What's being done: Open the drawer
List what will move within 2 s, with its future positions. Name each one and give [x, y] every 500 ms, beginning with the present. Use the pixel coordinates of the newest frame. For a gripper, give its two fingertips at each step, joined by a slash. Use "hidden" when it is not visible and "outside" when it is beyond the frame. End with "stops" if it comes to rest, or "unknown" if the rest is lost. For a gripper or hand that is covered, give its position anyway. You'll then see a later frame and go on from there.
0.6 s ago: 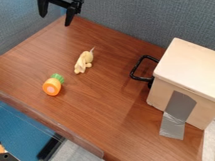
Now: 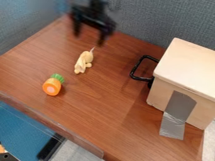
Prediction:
wooden drawer with red front: [178, 83] [178, 83] [178, 83] [159, 76] [141, 68]
black robot gripper: [76, 36]/[100, 46] [107, 57]/[126, 65] [124, 72]/[141, 79] [108, 65]/[121, 70] [93, 58]/[100, 62]

